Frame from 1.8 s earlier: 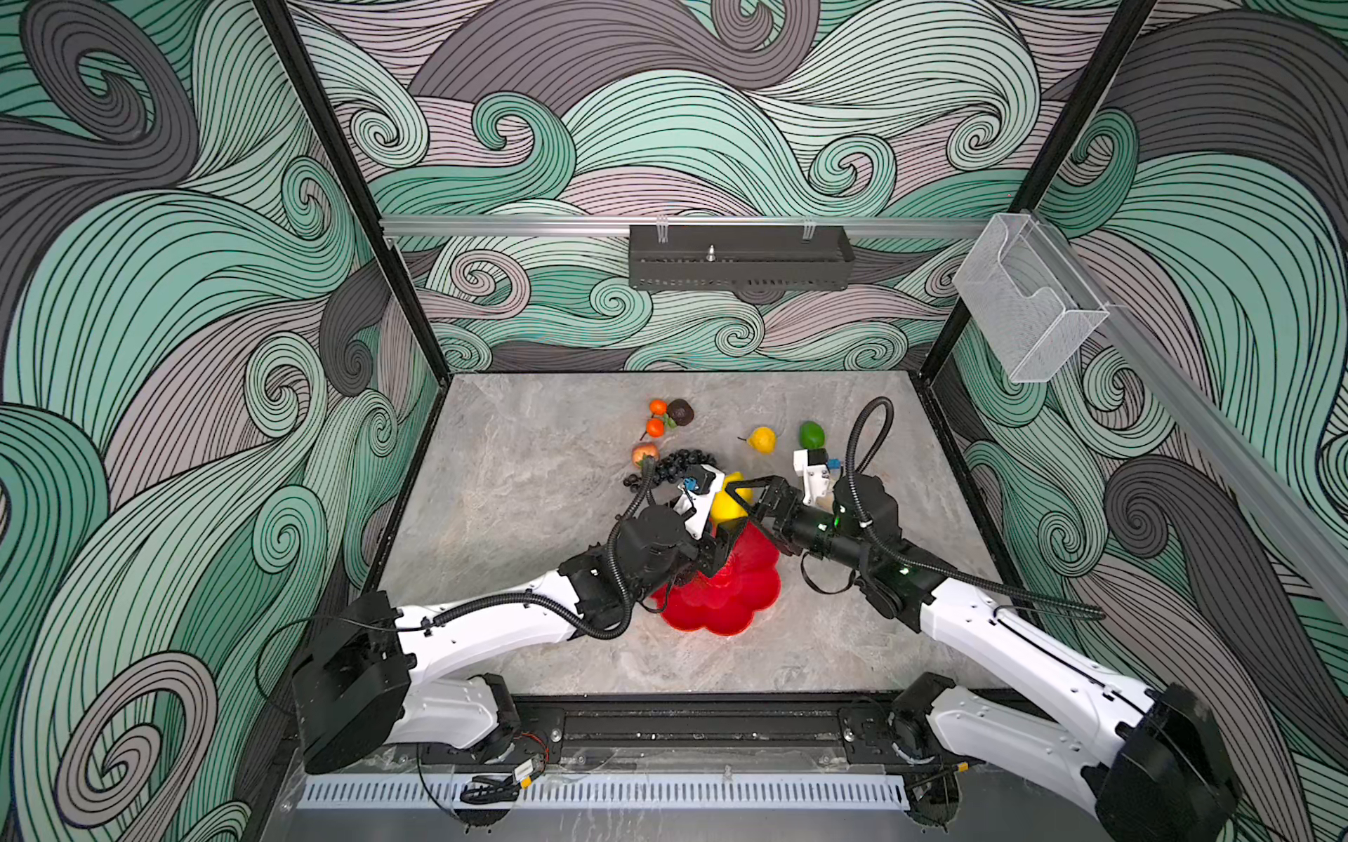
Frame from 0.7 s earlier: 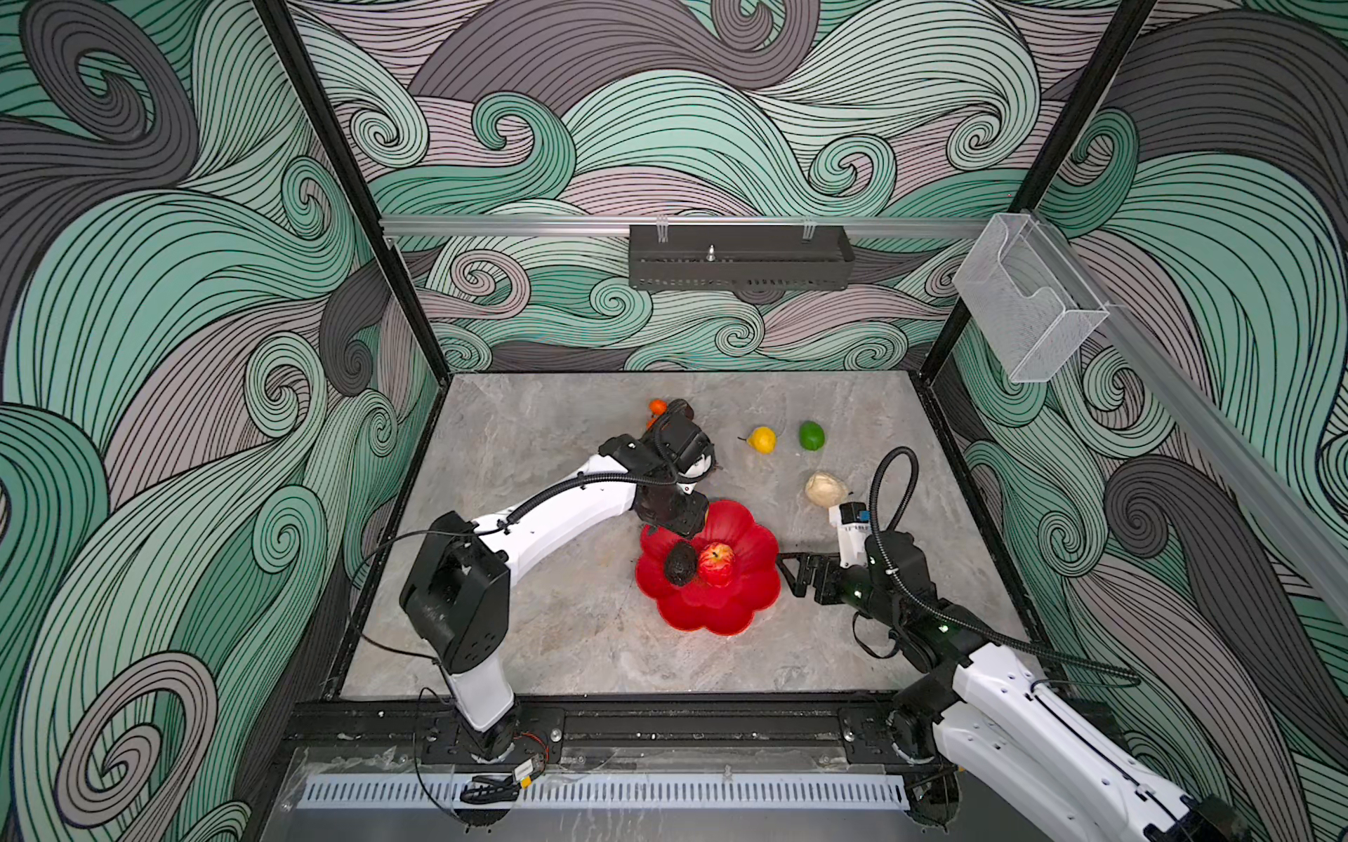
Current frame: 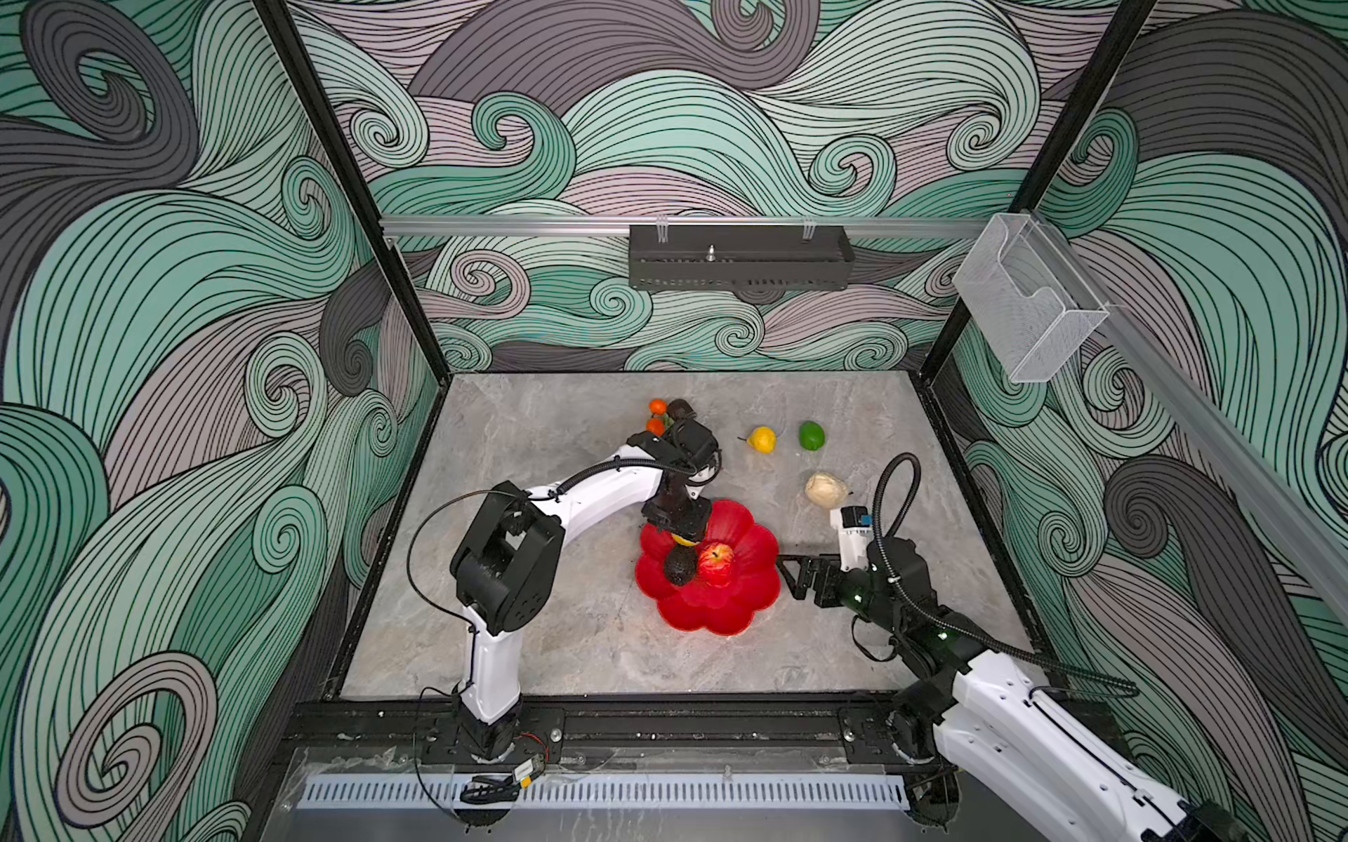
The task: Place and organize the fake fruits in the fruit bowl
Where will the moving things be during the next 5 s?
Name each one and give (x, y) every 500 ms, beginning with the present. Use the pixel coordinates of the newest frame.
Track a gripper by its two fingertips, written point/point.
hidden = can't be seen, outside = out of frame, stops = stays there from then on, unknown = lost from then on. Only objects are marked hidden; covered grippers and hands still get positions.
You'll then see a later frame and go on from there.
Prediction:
beige pear: (823, 488) (823, 488) (823, 488) (823, 488) (823, 488) hidden (823, 488) (823, 488) (828, 486) (830, 486) (795, 499)
robot's left gripper: (678, 528)/(701, 538) (680, 533)/(707, 543) (678, 534)/(708, 545) (678, 533)/(710, 544) (668, 517)/(706, 529) (580, 540)/(624, 549) (543, 549)/(596, 553) stops
robot's right gripper: (777, 559)/(818, 558) (776, 561)/(817, 560) (776, 560)/(817, 559) (776, 559)/(816, 558) (781, 555)/(824, 557) (798, 496)/(845, 509) (820, 483)/(856, 518) (815, 476)/(835, 516) (812, 465)/(829, 504) (820, 467)/(833, 500) (824, 474)/(838, 500)

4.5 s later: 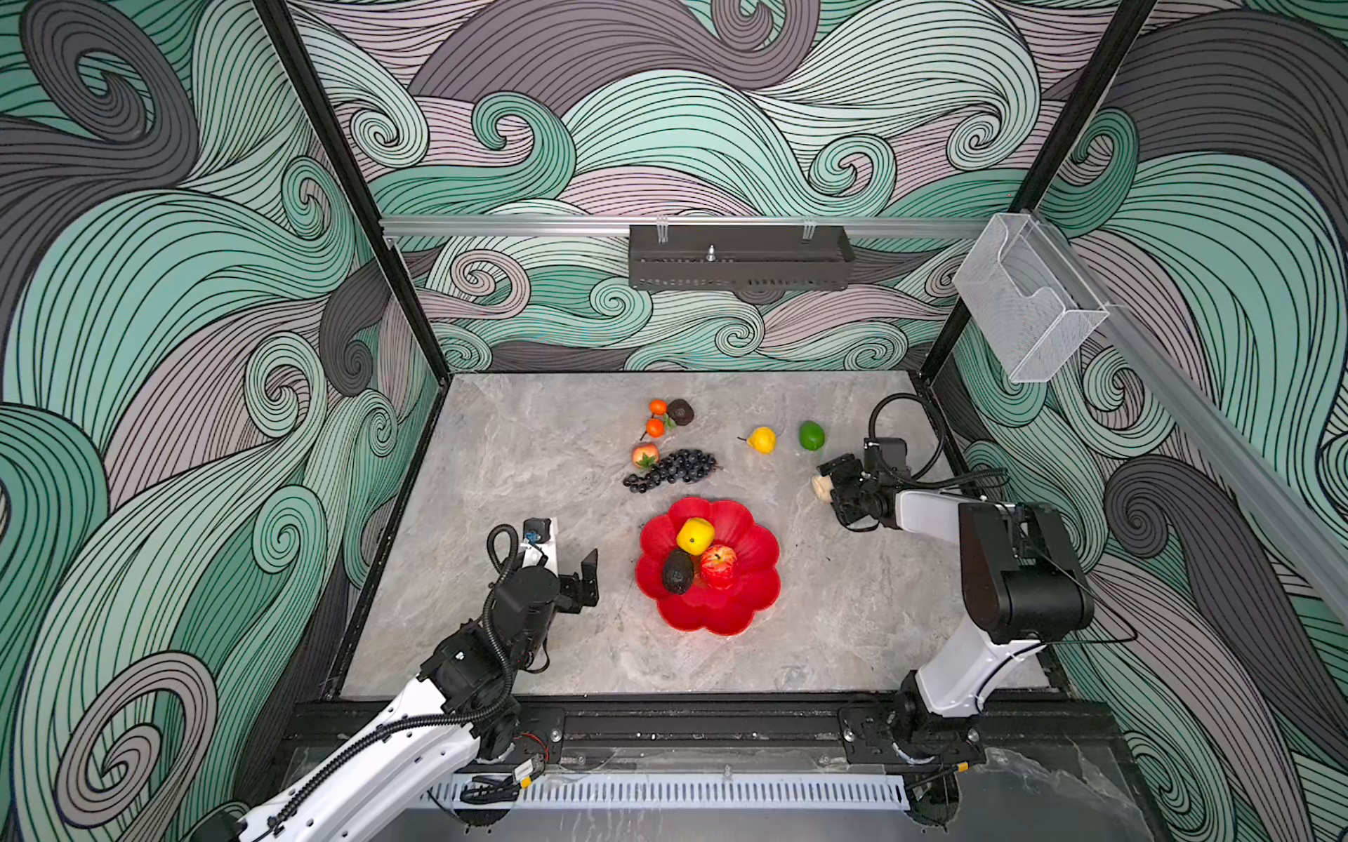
beige pear: (830, 486) (795, 499) (761, 512) (727, 524) (714, 541) (712, 545) (710, 545) (710, 545) (709, 551) (713, 579) (711, 597)
robot's left gripper: (542, 550)/(595, 553) (543, 548)/(597, 552) (579, 540)/(630, 542) (642, 514)/(686, 517) (672, 519)/(698, 519) (685, 521)/(701, 520) (686, 518)/(693, 517) (690, 518)/(692, 517) (693, 517)/(694, 517) (709, 550)/(711, 551) (712, 578)/(713, 578)
robot's right gripper: (820, 467)/(833, 500) (824, 474)/(838, 500) (763, 490)/(786, 496) (712, 546)/(735, 528) (699, 561)/(723, 537) (699, 564)/(722, 539) (696, 567)/(720, 542) (697, 565)/(721, 540) (700, 567)/(744, 527) (758, 557)/(809, 531) (762, 556)/(815, 534)

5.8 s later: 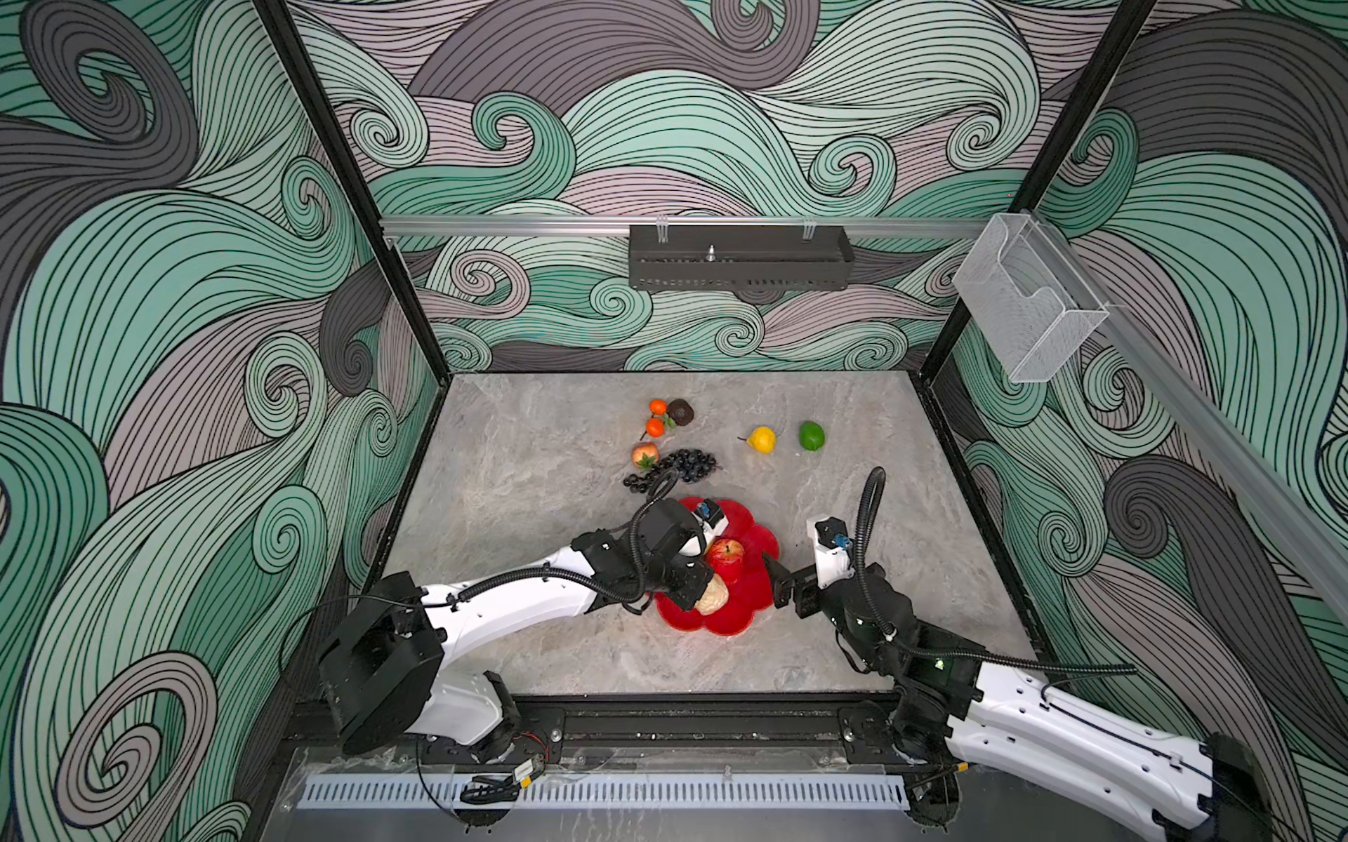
yellow pear with stem: (760, 440) (760, 440) (760, 440) (760, 440) (760, 440) (760, 440) (762, 441) (764, 442) (766, 446) (769, 461) (768, 484)
robot's left gripper: (708, 577)/(711, 579) (704, 573)/(716, 583) (696, 564)/(717, 581) (611, 533)/(651, 552) (553, 544)/(607, 556) (551, 544)/(606, 555) (556, 542)/(611, 555) (556, 540)/(612, 553) (556, 540)/(611, 553) (557, 539)/(611, 552) (592, 529)/(640, 533)
robot's right gripper: (764, 554)/(816, 534) (764, 554)/(816, 534) (773, 545)/(826, 529) (790, 494)/(845, 496) (784, 465)/(833, 478) (763, 441)/(806, 455) (756, 431)/(790, 445) (753, 434)/(778, 445) (755, 437)/(774, 447) (763, 442)/(781, 453) (755, 489)/(768, 500)

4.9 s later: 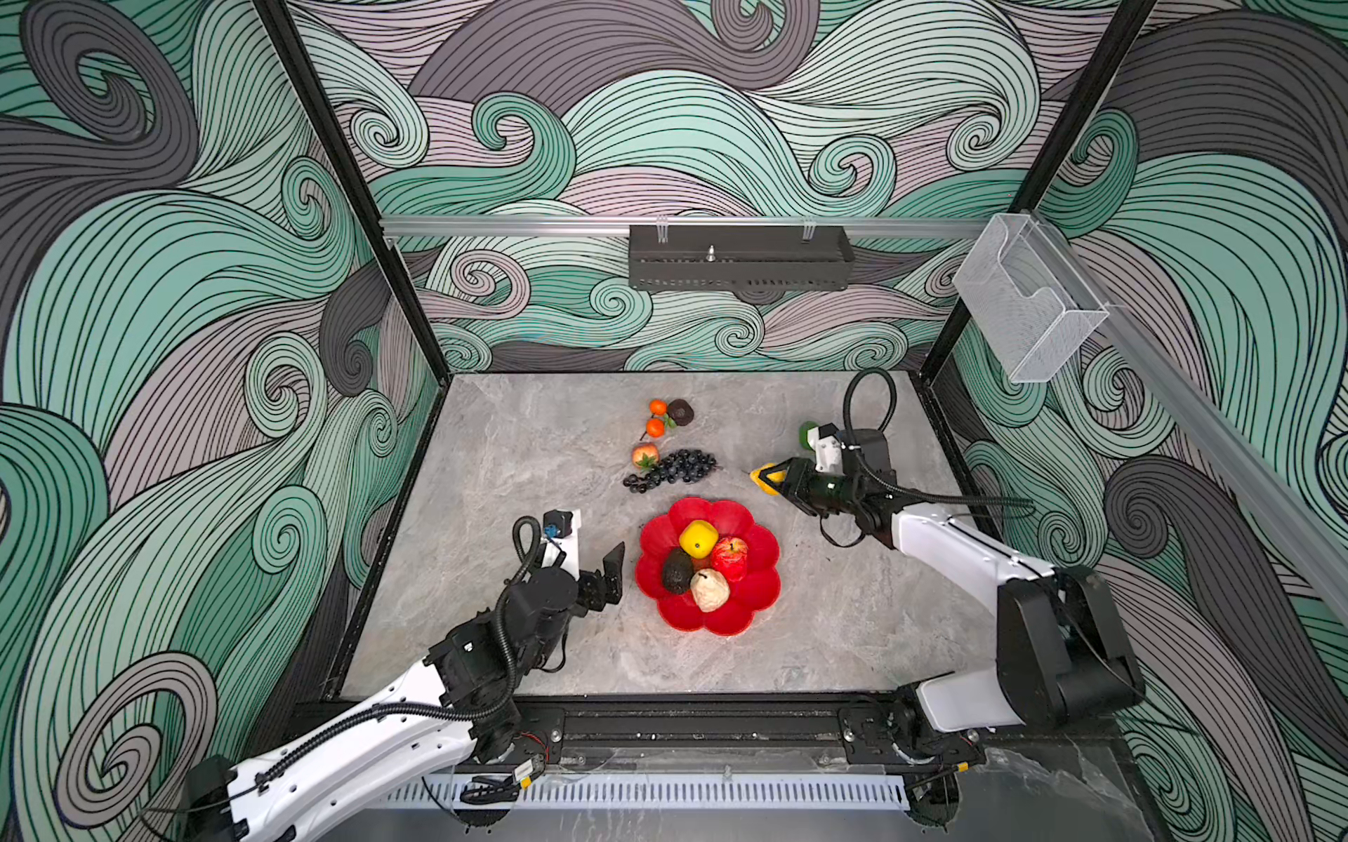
yellow pear with stem: (769, 478) (765, 501) (762, 522) (760, 526) (758, 528) (758, 528) (736, 522) (693, 519) hidden hidden (666, 541)
robot's left gripper: (573, 538)/(623, 545) (645, 522)/(683, 517) (702, 510)/(727, 505) (722, 508)/(738, 505) (727, 512)/(736, 510) (732, 512)/(734, 512) (725, 509)/(727, 509) (676, 501)/(678, 502) (660, 515)/(662, 516) (663, 519)/(664, 520) (662, 522)/(668, 526)
robot's right gripper: (761, 476)/(775, 487) (744, 511)/(756, 517) (755, 521)/(766, 525) (752, 527)/(763, 531) (748, 529)/(760, 532) (748, 528)/(761, 532) (744, 535)/(766, 541) (763, 555)/(797, 551) (772, 560)/(811, 557) stops

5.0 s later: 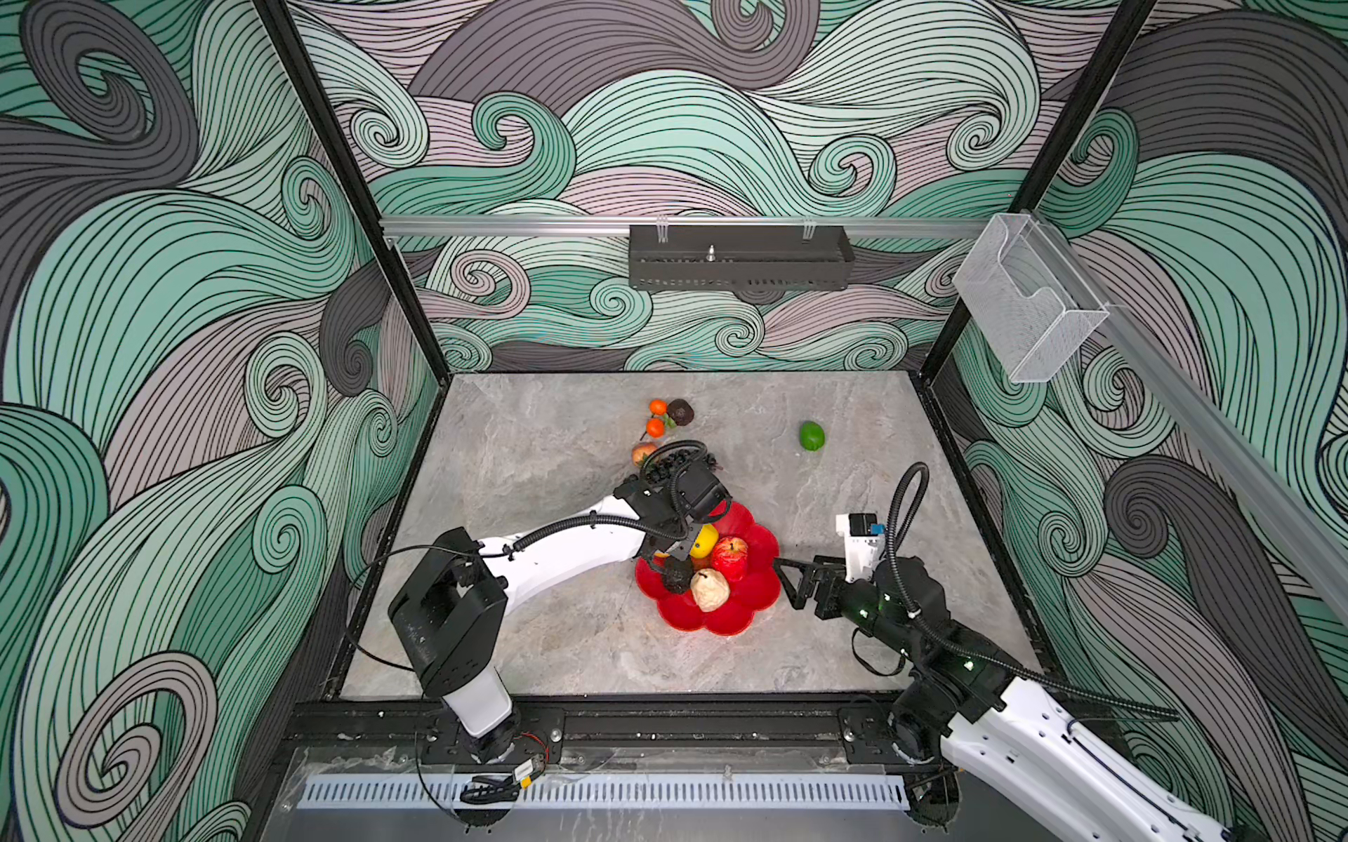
green lime: (811, 436) (811, 436) (811, 436) (811, 436) (811, 436) (811, 436) (811, 436) (811, 440) (797, 465) (773, 504) (749, 542)
robot's left gripper: (662, 522)/(668, 526) (658, 521)/(676, 531) (622, 507)/(652, 517) (524, 538)/(572, 537) (526, 551)/(578, 554) (531, 548)/(585, 552) (536, 545)/(590, 550) (536, 544)/(590, 548) (544, 545)/(597, 552) (564, 548)/(614, 553) (620, 539)/(662, 540)
robot's right gripper: (773, 563)/(813, 560) (773, 563)/(813, 560) (786, 546)/(832, 545) (804, 494)/(851, 509) (815, 449)/(858, 471) (804, 428)/(842, 444) (798, 430)/(828, 441) (799, 436)/(819, 443) (787, 453)/(807, 461) (759, 498)/(778, 499) (738, 556)/(755, 550)

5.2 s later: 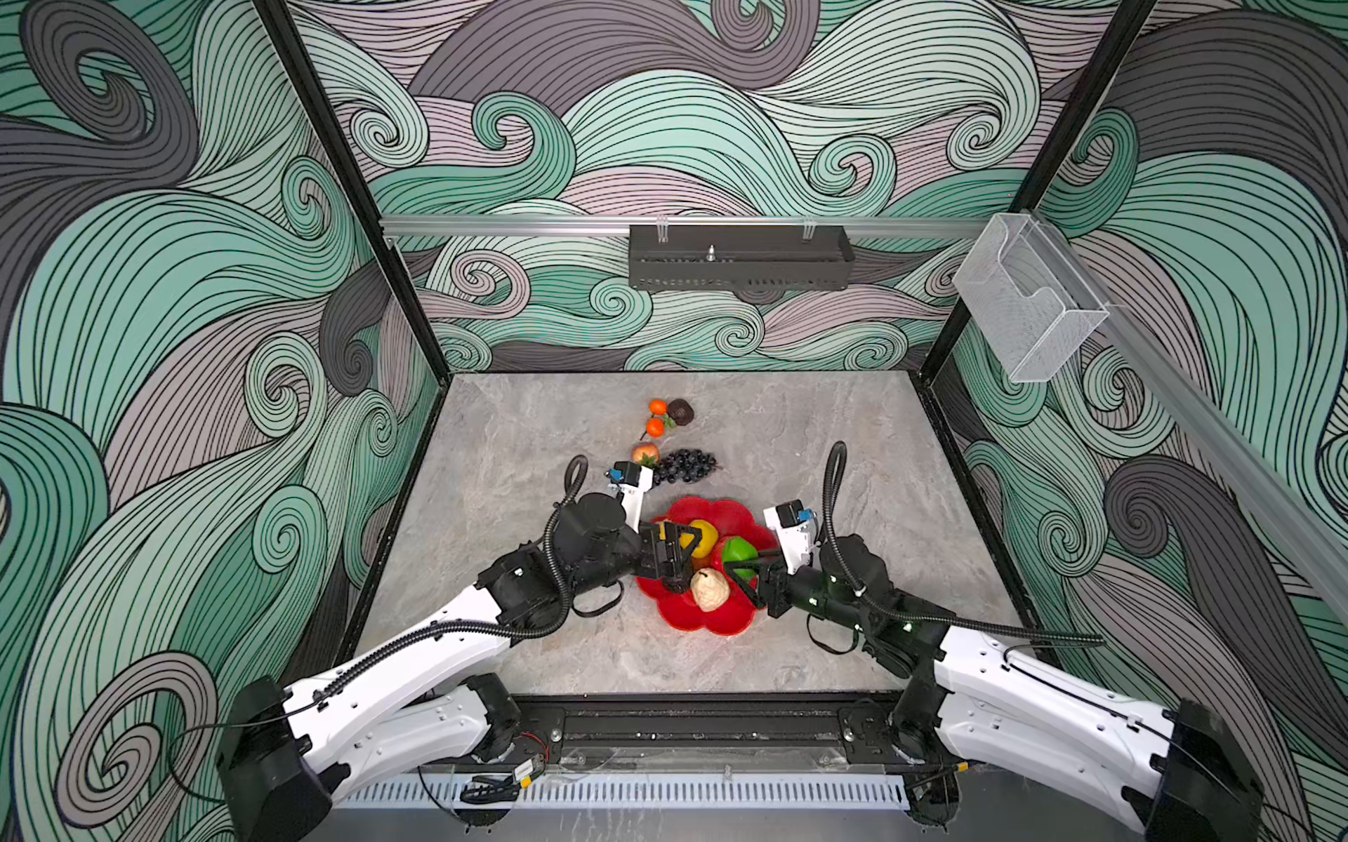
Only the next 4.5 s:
green lime: (739, 558) (733, 561) (730, 564) (729, 566) (729, 566) (721, 565) (712, 562) hidden hidden hidden
robot's left gripper: (661, 530)/(700, 534) (696, 550)/(734, 559) (711, 552)/(739, 558) (715, 556)/(742, 562) (719, 558)/(737, 562) (715, 557)/(732, 562) (685, 538)/(704, 545) (655, 551)/(674, 558) (642, 545)/(661, 551) (649, 554)/(669, 558)
robot's right gripper: (726, 567)/(742, 557) (717, 578)/(734, 564) (712, 579)/(729, 563) (711, 580)/(729, 563) (712, 579)/(730, 562) (708, 581)/(738, 556) (735, 592)/(774, 559) (765, 594)/(812, 570) stops

